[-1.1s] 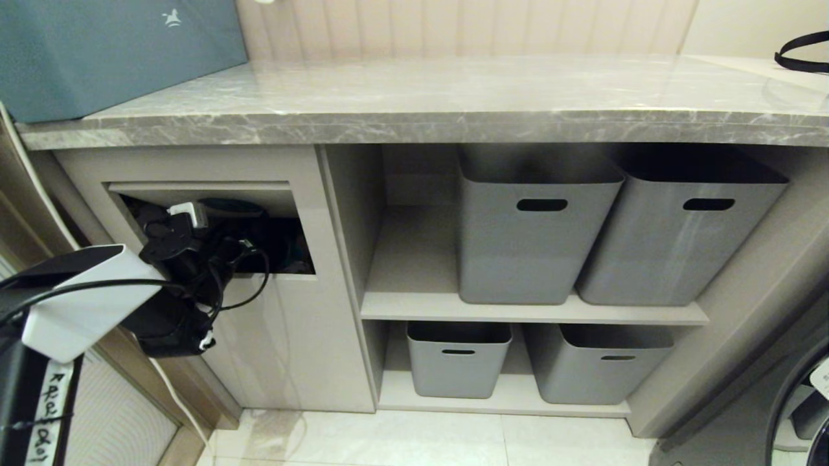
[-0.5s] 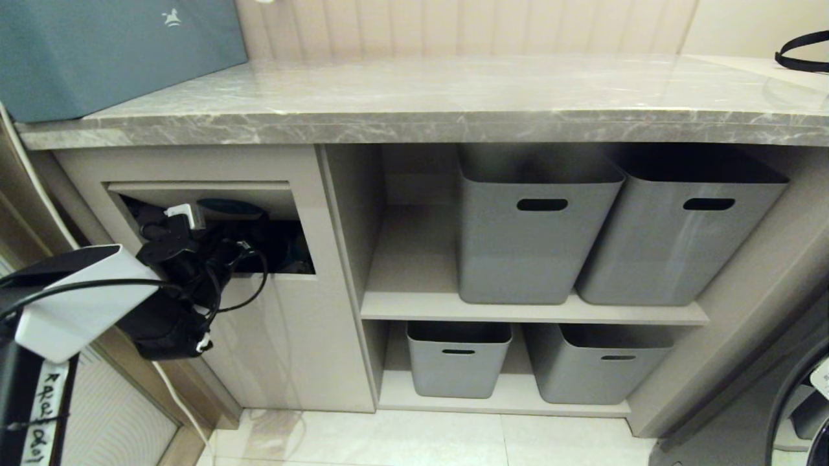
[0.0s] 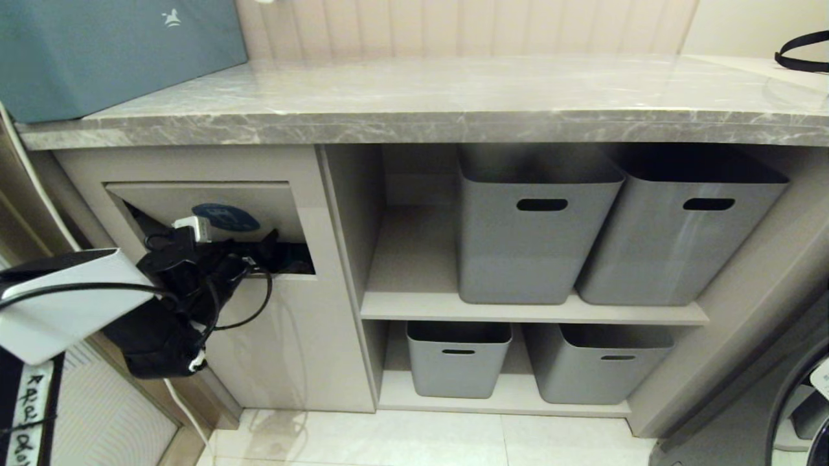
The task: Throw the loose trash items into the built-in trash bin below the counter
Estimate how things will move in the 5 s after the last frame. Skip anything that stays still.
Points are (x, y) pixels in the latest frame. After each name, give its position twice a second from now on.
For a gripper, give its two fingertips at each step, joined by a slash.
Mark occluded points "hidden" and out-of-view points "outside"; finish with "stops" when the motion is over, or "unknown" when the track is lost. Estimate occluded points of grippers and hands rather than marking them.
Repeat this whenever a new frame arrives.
robot's left gripper: (232, 238)/(275, 231) (212, 247)/(260, 236) (162, 254)/(201, 243) (52, 303)/(54, 303) outside outside stops

